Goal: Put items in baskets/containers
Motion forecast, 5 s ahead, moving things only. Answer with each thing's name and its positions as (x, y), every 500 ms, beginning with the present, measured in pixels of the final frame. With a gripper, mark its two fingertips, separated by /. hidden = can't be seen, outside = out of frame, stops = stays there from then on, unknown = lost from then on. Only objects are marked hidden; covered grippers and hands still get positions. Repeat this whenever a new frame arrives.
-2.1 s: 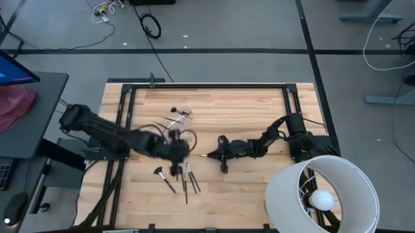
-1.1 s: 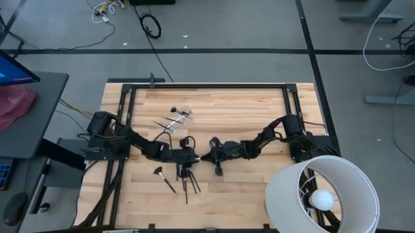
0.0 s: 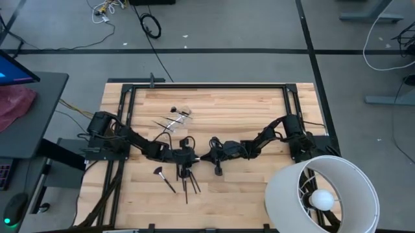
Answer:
white-tipped makeup brush: (193, 177) (193, 177) (193, 177) (193, 177) (193, 177) (193, 177) (193, 177) (194, 177) (193, 175) (196, 166) (196, 165)
robot's left gripper: (198, 158)/(198, 162) (198, 159)/(198, 160) (182, 153)/(182, 153) (160, 123)/(160, 124) (160, 117)/(160, 118) (165, 116)/(165, 120) (160, 119)/(159, 124) (160, 121)/(160, 125) (160, 121)/(160, 125) (160, 121)/(160, 126) (167, 132)/(167, 136)
robot's right gripper: (200, 159)/(200, 159) (200, 160)/(200, 158) (201, 164)/(200, 157) (201, 164)/(201, 157) (202, 164)/(201, 157) (201, 165)/(200, 157) (189, 169)/(189, 161) (190, 174)/(190, 166) (191, 172)/(191, 165) (195, 168)/(195, 163) (197, 166)/(197, 162)

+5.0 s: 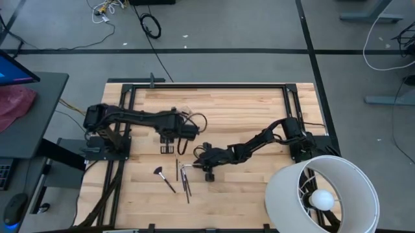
robot's left gripper: (167, 132)/(167, 136) (191, 166)/(191, 171) (187, 161)/(188, 165) (188, 162)/(189, 166) (188, 162)/(189, 167) (189, 165)/(189, 165) (177, 157)/(177, 158) (170, 120)/(170, 121) (168, 104)/(168, 105) (174, 106)/(173, 109) (176, 106)/(174, 113)

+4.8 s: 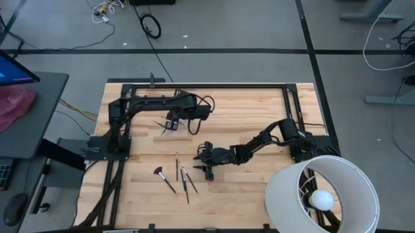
white-tipped makeup brush: hidden hidden hidden (162, 107) (162, 107) (162, 107) (162, 107) (162, 107) (163, 109) (159, 113) (156, 116)
slim black makeup brush: (163, 126) hidden hidden (163, 126) (163, 126) (163, 126) (163, 126) (163, 126) (163, 126) (165, 130) (168, 134)
robot's left gripper: (172, 105)/(170, 112) (172, 116)/(173, 124) (168, 117)/(169, 124) (139, 102)/(141, 107) (148, 105)/(150, 109) (152, 106)/(154, 111) (155, 105)/(157, 109) (157, 106)/(159, 110) (161, 112)/(161, 112) (160, 116)/(160, 117) (154, 116)/(155, 117)

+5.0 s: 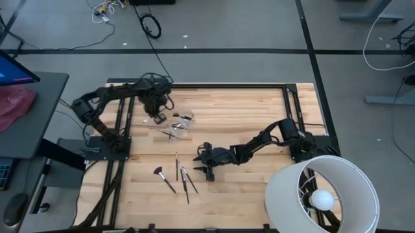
white-tipped makeup brush: (156, 116) (155, 128) (156, 140) (158, 137) (158, 139) (163, 150) (166, 149) (169, 148) stops
robot's left gripper: (154, 116)/(155, 117) (149, 114)/(149, 115) (156, 139)/(157, 140) (157, 138)/(158, 139) (157, 139)/(157, 140) (163, 149)/(163, 150) (166, 146)/(166, 147) (170, 148)/(170, 149) stops
robot's right gripper: (194, 170)/(193, 162) (192, 165)/(191, 157) (191, 163)/(191, 156) (191, 163)/(191, 156) (184, 142)/(186, 134) (184, 151)/(184, 143) (182, 151)/(182, 143) (183, 150)/(182, 143) (183, 148)/(183, 144) stops

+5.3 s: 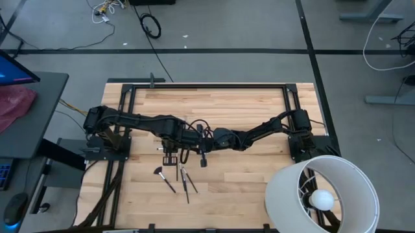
white-tipped makeup brush: (171, 148) (172, 147) (172, 145) (178, 144) (181, 144) (180, 145) (180, 146) (170, 137) (162, 129) hidden hidden
robot's left gripper: (172, 148)/(172, 149) (174, 143)/(174, 147) (167, 135)/(167, 143) (155, 128)/(158, 133) (176, 142)/(177, 148) (176, 142)/(177, 147) (176, 144)/(176, 146) (173, 139)/(173, 140) (154, 134)/(154, 135) (159, 128)/(159, 129) (168, 126)/(167, 131)
robot's right gripper: (182, 147)/(182, 147) (183, 147)/(183, 147) (183, 143)/(183, 143) (191, 144)/(191, 144) (194, 145)/(194, 145) (192, 146)/(192, 146) (192, 146)/(192, 145) (199, 147)/(200, 142) (200, 151)/(201, 143) stops

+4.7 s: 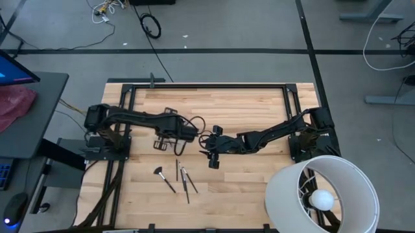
thin makeup brush: (177, 167) (177, 167) (177, 167) (177, 167) (177, 167) (177, 168) (177, 172) (177, 176) stops
robot's left gripper: (164, 127)/(164, 128) (162, 124)/(161, 131) (167, 135)/(169, 142) (177, 154)/(179, 161) (176, 152)/(178, 158) (176, 155)/(178, 162) (179, 157)/(180, 164) (179, 161)/(180, 168) (179, 163)/(180, 170) (180, 168)/(180, 175) (181, 169)/(181, 175)
robot's right gripper: (199, 151)/(201, 142) (199, 151)/(200, 143) (191, 163)/(192, 155) (185, 179)/(186, 171) (187, 174)/(190, 167) (185, 175)/(187, 167) (188, 176)/(191, 169) (190, 170)/(191, 169) (184, 173)/(184, 173) stops

